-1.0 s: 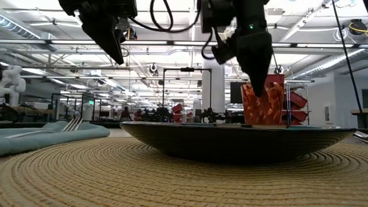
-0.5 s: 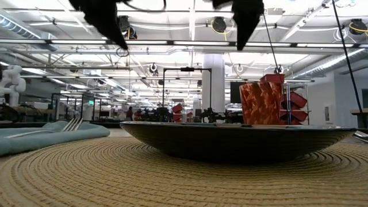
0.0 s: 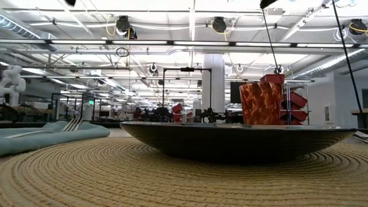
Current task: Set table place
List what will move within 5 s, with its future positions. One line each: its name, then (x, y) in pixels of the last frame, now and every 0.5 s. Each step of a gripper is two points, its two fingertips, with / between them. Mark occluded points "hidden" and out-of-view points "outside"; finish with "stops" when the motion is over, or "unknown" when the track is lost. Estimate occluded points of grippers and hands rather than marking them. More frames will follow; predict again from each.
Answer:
robot's left gripper: outside (96, 13)/(93, 10) (100, 32)/(98, 30) (104, 63)/(103, 62) (107, 65)/(106, 64) (107, 61)/(106, 60) (102, 84)/(103, 83) (99, 91)/(100, 90) stops
robot's right gripper: (256, 6)/(256, 7) (272, 44)/(272, 45) (280, 65)/(280, 66) (282, 79)/(283, 79) (276, 69)/(276, 70) (274, 78)/(275, 78) (277, 81)/(278, 81) (280, 83)/(282, 83) stops

